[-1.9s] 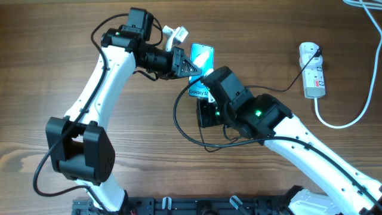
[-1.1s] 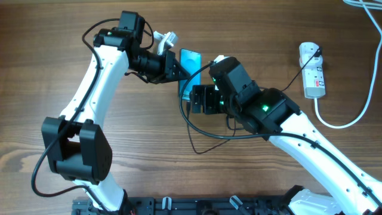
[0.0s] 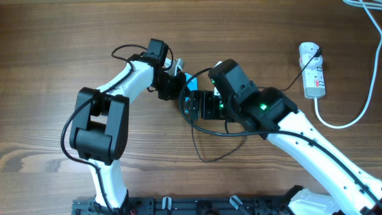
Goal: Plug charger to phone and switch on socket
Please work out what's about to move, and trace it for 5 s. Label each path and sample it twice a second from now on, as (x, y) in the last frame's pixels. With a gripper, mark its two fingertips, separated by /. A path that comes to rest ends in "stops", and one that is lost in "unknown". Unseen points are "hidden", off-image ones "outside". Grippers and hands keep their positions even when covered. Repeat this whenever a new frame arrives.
robot's left gripper: (191, 96)/(191, 95) (179, 101)/(191, 98) (159, 104)/(184, 99) (115, 73)/(144, 61) stops
robot's right gripper: (188, 105)/(218, 106) (188, 110)/(218, 111) (207, 106)/(237, 110) (286, 73)/(314, 89) (343, 66)/(363, 90) (330, 69)/(350, 89) (324, 67)/(343, 87) (324, 66)/(343, 86) stops

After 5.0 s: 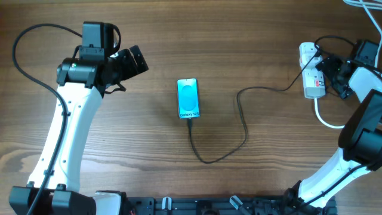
robot's right gripper: (322, 67)/(340, 87) (321, 68)/(339, 88) (319, 69)/(336, 89) (321, 77)/(338, 99) (345, 76)/(366, 105) (304, 86)/(336, 104) (298, 109)/(331, 125) (298, 109)/(331, 125) (296, 101)/(330, 111) (266, 110)/(298, 103) (267, 111)/(299, 103)

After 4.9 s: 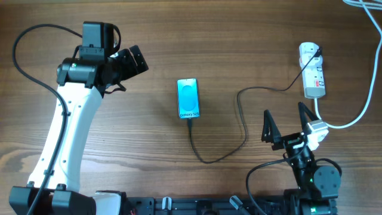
robot's left gripper: (114, 74)/(142, 61) (114, 74)/(142, 61) (114, 74)/(142, 61) (114, 74)/(142, 61) (114, 74)/(142, 61) (114, 74)/(142, 61) (114, 74)/(142, 61) (114, 74)/(142, 61) (113, 74)/(142, 63) (112, 102)/(143, 97) (112, 106)/(144, 108)
robot's right gripper: (267, 110)/(298, 103) (267, 112)/(299, 107) (269, 112)/(303, 107) (273, 111)/(306, 107) stops

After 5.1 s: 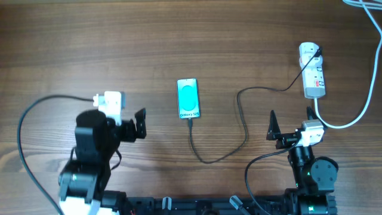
robot's left gripper: (112, 108)/(144, 111) (110, 111)/(143, 116) (110, 109)/(140, 111) (107, 113)/(136, 112) (101, 115)/(133, 113) stops

